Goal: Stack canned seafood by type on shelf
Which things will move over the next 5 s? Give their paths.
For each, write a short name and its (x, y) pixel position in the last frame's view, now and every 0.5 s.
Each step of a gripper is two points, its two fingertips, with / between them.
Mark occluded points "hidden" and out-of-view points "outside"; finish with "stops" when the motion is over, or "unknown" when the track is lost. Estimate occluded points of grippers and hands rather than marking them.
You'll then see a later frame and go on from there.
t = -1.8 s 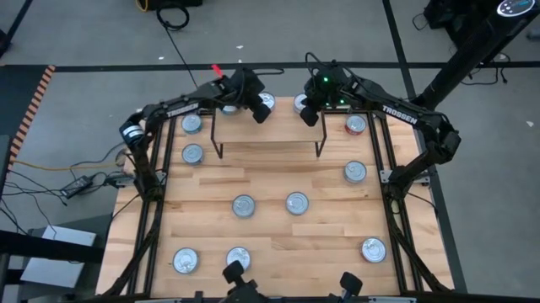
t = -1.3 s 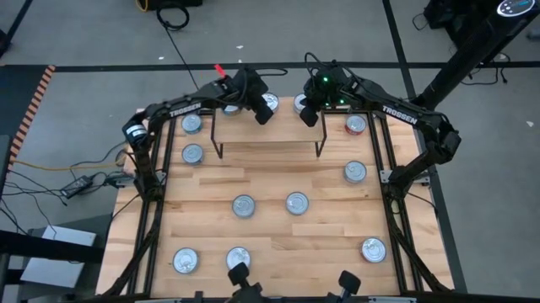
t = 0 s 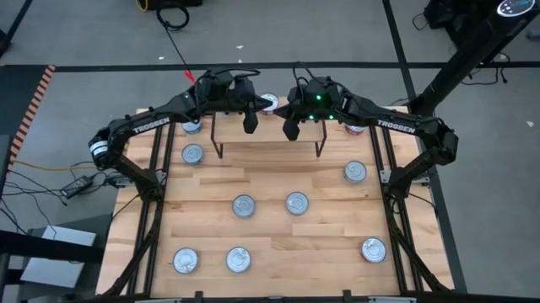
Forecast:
blue-labeled seafood can: (186, 261) (186, 261) (186, 261) (186, 261) (186, 261) (186, 261) (186, 261) (189, 267) (193, 273) (195, 274) (197, 270)
robot's left gripper: (272, 103)/(272, 103) (268, 94)/(268, 94) (249, 132)/(249, 132) (239, 169)/(239, 169) (225, 204)/(225, 204) (197, 242)/(197, 242) (196, 248)/(195, 255) (195, 250)/(194, 255) (191, 257)/(191, 257) (198, 269)/(197, 269) (199, 271)/(198, 272)
robot's right gripper: (273, 113)/(274, 113) (271, 119)/(271, 119) (271, 123)/(271, 123) (274, 134)/(274, 134) (275, 139)/(275, 139) (275, 142)/(275, 142) stops

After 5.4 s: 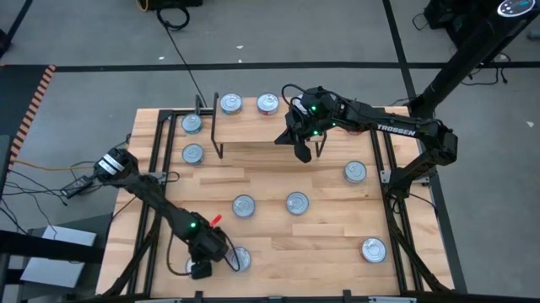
blue-labeled seafood can: (197, 267) (215, 237) (240, 215) (246, 221) (251, 226) (251, 226) (251, 226) (251, 226) (252, 225) (255, 225) (258, 225)
silver-topped seafood can: (244, 206) (244, 206) (255, 196) stops
robot's left gripper: (203, 257)/(203, 257) (219, 228)/(219, 228) (241, 207)/(241, 207) (245, 212)/(245, 212) (266, 217)/(266, 217) (245, 207)/(245, 207) (242, 205)/(242, 205) (248, 212)/(248, 212) (250, 214)/(250, 214) stops
robot's right gripper: (275, 144)/(275, 143) (279, 141)/(279, 140) (290, 136)/(289, 135) (296, 161)/(296, 160) (300, 190)/(300, 189) (281, 220)/(282, 220) (264, 239)/(264, 238) (259, 245)/(259, 244) (253, 236)/(253, 235) (249, 217)/(249, 216) (253, 213)/(253, 209)

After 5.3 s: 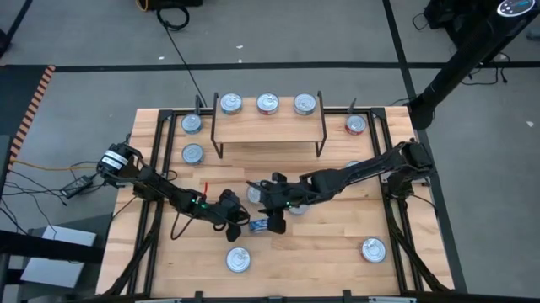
blue-labeled seafood can: (260, 225) (259, 226) (257, 226) (256, 225) (256, 225) (256, 225) (256, 225) (257, 223) (263, 213) (277, 183) (290, 135)
robot's left gripper: (250, 216)/(250, 216) (250, 216)/(250, 216) (251, 216)/(251, 216) (255, 217)/(255, 217) (256, 217)/(256, 217) (256, 216)/(256, 216) (256, 216)/(256, 216) (256, 215)/(256, 215) (261, 202)/(261, 202) (262, 191)/(262, 191) (262, 192)/(262, 192)
robot's right gripper: (259, 214)/(260, 204) (268, 231)/(267, 214) (264, 234)/(263, 218) (261, 232)/(260, 217) (260, 233)/(259, 218) (261, 233)/(260, 219) (261, 230)/(260, 220) (260, 230)/(260, 220) (264, 221)/(263, 211) (286, 182)/(287, 172) (294, 135)/(297, 126)

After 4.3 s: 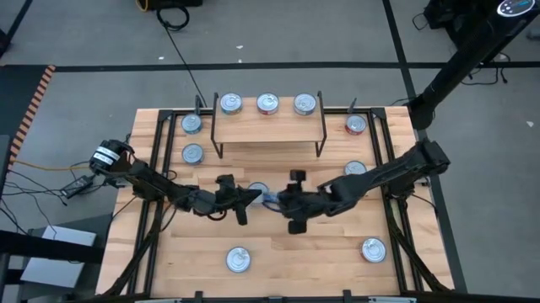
blue-labeled seafood can: (273, 199) (285, 151) (293, 124) (294, 126) (295, 128) (295, 129) (294, 129) (294, 129) (296, 128) (298, 126) (300, 125)
robot's right gripper: (279, 203)/(279, 192) (292, 144)/(294, 135) (296, 133)/(298, 124) (301, 134)/(302, 126) (299, 142)/(302, 129) (298, 142)/(303, 126) (287, 136)/(288, 134) (280, 138)/(280, 138) (290, 130)/(290, 129) (291, 129)/(292, 129) (301, 123)/(301, 122)

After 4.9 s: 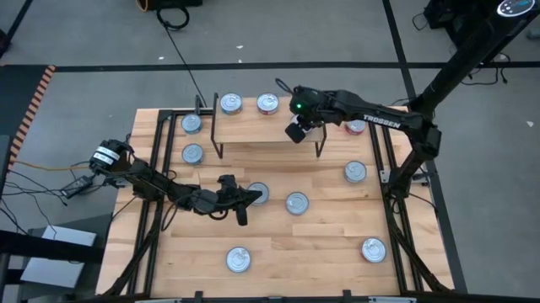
red-labeled seafood can: (373, 250) (373, 250) (373, 250) (373, 250) (373, 250) (373, 250) (373, 250) (373, 250) (358, 251) (335, 237) (326, 228)
robot's left gripper: (262, 193)/(262, 193) (262, 193)/(262, 193) (262, 193)/(262, 193) (262, 193)/(262, 193) (263, 195)/(263, 195) (271, 202)/(271, 202) stops
robot's right gripper: (300, 122)/(300, 122) (305, 124)/(305, 124) (314, 128)/(314, 128) (316, 128)/(316, 127) (311, 132)/(311, 132) (324, 197)/(324, 197) (366, 240)/(366, 240) (370, 246)/(370, 246) (356, 248)/(356, 248) (326, 226)/(326, 226) (332, 216)/(333, 213)

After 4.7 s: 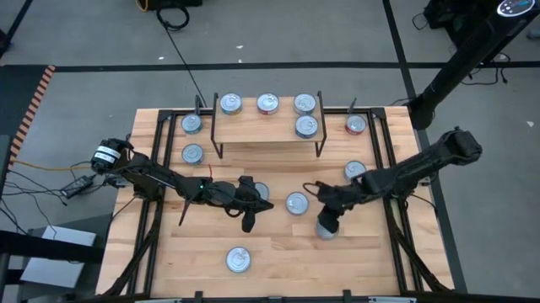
red-labeled seafood can: (327, 227) (325, 228) (323, 229) (321, 230) (310, 236) (294, 224) (288, 208) stops
robot's left gripper: (273, 206)/(273, 206) (274, 201)/(274, 201) (274, 200)/(274, 200) (274, 200)/(274, 200) (280, 202)/(280, 205) (286, 200)/(282, 212) (282, 197)/(278, 212) (283, 197)/(277, 210) (283, 196)/(276, 209) (282, 197)/(275, 210) (285, 200)/(278, 212)
robot's right gripper: (319, 219)/(319, 218) (334, 219)/(336, 215) (333, 222)/(334, 220) (327, 222)/(327, 222) (319, 230)/(319, 230) (303, 218)/(303, 218) (297, 205)/(297, 205) stops

